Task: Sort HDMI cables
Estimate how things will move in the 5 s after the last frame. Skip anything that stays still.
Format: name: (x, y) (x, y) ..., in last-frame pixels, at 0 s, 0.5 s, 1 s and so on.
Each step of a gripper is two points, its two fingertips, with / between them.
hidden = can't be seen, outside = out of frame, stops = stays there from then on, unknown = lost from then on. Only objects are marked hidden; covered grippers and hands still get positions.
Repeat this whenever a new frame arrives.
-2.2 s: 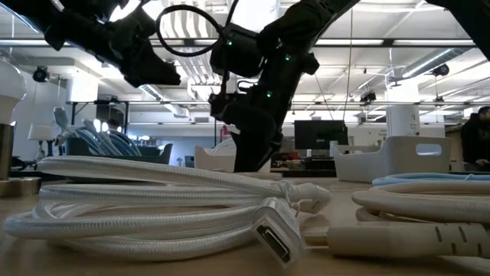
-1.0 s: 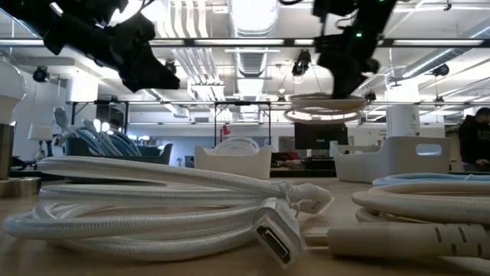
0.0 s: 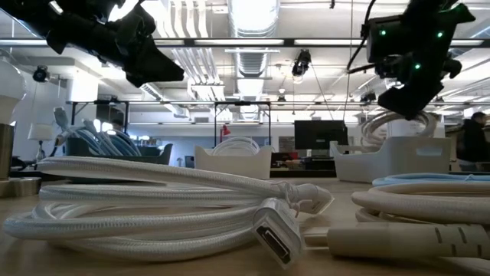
beige coiled HDMI cable: (398, 136) (402, 146) (406, 155) (404, 160) stops
white braided HDMI cable: (165, 209) (165, 209) (165, 209) (165, 209) (165, 209) (165, 209) (162, 210) (160, 211) (152, 218) (174, 197) (222, 133)
robot's left gripper: (182, 76)/(183, 72) (183, 74)/(184, 70) (183, 74)/(184, 69) (183, 73)/(184, 67) (185, 58)/(182, 48) (206, 35)/(197, 19) (221, 111)/(215, 97) (182, 187)/(173, 173) (182, 192)/(173, 181) (191, 169)/(190, 168) (224, 81)/(224, 81)
robot's right gripper: (409, 118)/(411, 116) (413, 125)/(416, 123) (407, 129)/(416, 123) (375, 114)/(386, 110) (321, 97)/(325, 101) (316, 108)/(317, 112) (320, 114)/(320, 118) (327, 115)/(325, 118) stops

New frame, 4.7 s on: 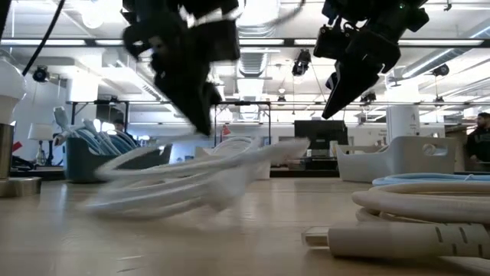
white braided HDMI cable: (195, 176) (240, 103) (235, 125) (234, 141) (234, 152) stops
light blue coiled HDMI cable: (438, 190) (438, 190) (438, 190) (438, 190) (438, 190) (438, 190) (438, 190) (438, 190) (434, 190) (427, 191) (392, 178)
beige coiled HDMI cable: (433, 218) (433, 218) (433, 218) (433, 218) (433, 218) (433, 218) (433, 218) (433, 218) (431, 219) (427, 220) (423, 223)
robot's left gripper: (211, 133)/(210, 133) (224, 60)/(224, 61) (212, 94)/(212, 95) (214, 120)/(214, 121) (205, 121)/(209, 126) (217, 94)/(222, 96) (220, 84)/(223, 83) (219, 87)/(223, 86) (220, 86)/(223, 85) (220, 85)/(224, 84) (234, 84)/(237, 74)
robot's right gripper: (327, 115)/(325, 118) (329, 117)/(327, 119) (330, 118)/(328, 120) (331, 118)/(328, 120) (330, 118)/(328, 120) (337, 117)/(335, 119) (388, 126)/(384, 130) (417, 153)/(411, 154) (423, 183)/(417, 183) (405, 187)/(403, 186) (370, 163)/(370, 163)

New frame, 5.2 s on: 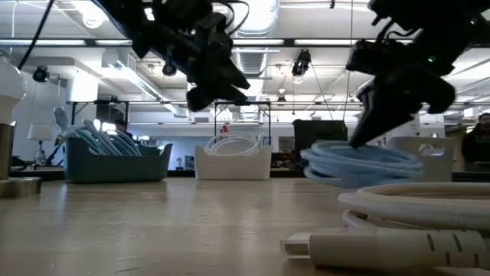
light blue coiled HDMI cable: (361, 164) (325, 140) (315, 129) (311, 135) (288, 135) (222, 117) (153, 110) (138, 131) (133, 141) stops
robot's left gripper: (246, 98)/(248, 88) (274, 126)/(276, 111) (286, 108)/(287, 92) (288, 111)/(288, 101) (279, 113)/(279, 111) (216, 87)/(216, 86) (148, 80)/(149, 80) (143, 109)/(144, 109) (125, 130)/(128, 130) (110, 119)/(119, 120) (124, 92)/(132, 92)
robot's right gripper: (352, 146)/(352, 146) (323, 115)/(323, 115) (315, 104)/(315, 104) (311, 99)/(311, 98) (309, 96)/(309, 96) (296, 74)/(297, 76) stops

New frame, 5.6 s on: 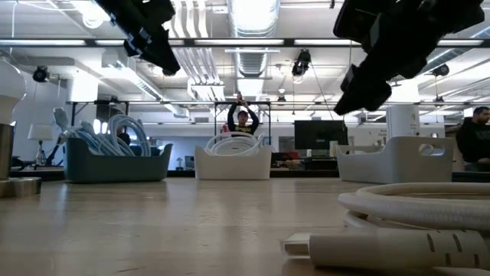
beige coiled HDMI cable: (421, 224) (426, 228) (438, 230) (428, 193) (381, 130) (360, 105) (376, 124) (391, 145) (394, 151) stops
robot's left gripper: (175, 71)/(178, 69) (169, 86)/(171, 85) (170, 87)/(172, 87) (171, 86)/(174, 85) (172, 85)/(174, 85) (175, 83)/(178, 82) (173, 88)/(176, 88) stops
robot's right gripper: (350, 94)/(338, 112) (452, 184)/(412, 200) (420, 212)/(398, 212) (398, 171)/(394, 171) (359, 110)/(359, 109) (359, 78)/(360, 77) (396, 109)/(399, 108) (400, 117)/(408, 113) (394, 116)/(403, 112) outside outside

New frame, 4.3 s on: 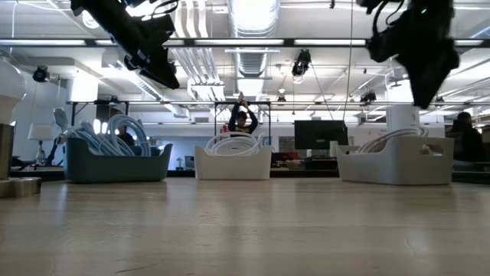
beige coiled HDMI cable: (404, 160) (404, 160) (404, 160) (404, 160) (404, 160) (404, 160) (404, 160) (407, 160) (411, 161) (415, 161) (415, 161)
beige coiled HDMI cable: (394, 151) (394, 151) (394, 151) (394, 151) (394, 151) (394, 151) (394, 151) (397, 151) (401, 152) (405, 153) (405, 153)
beige coiled HDMI cable: hidden hidden hidden hidden (384, 61) (385, 78) (385, 106) (388, 123) (393, 132) (397, 141) (397, 141)
light grey plastic bin: (396, 160) (396, 160) (396, 160) (396, 160) (396, 160) (396, 160) (396, 160) (398, 160) (403, 161) (407, 161) (407, 161)
robot's right gripper: (418, 106)/(423, 108) outside outside outside (463, 134)/(458, 135) (349, 55)/(352, 54) (380, 97)/(384, 95) (410, 123)/(414, 119) (404, 124)/(414, 117) (367, 113)/(376, 109) (375, 143)/(376, 142)

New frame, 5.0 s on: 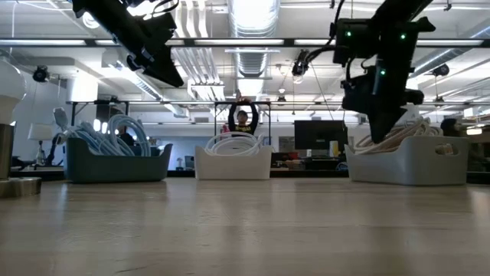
robot's right gripper: (375, 143)/(376, 142) (368, 136)/(368, 136) (377, 138)/(379, 137) (390, 147)/(394, 145) (393, 147)/(393, 147) (396, 149)/(398, 148) (381, 131)/(385, 130) (379, 140)/(380, 140) (392, 148)/(392, 148) (398, 148)/(398, 148) (388, 137)/(389, 137)

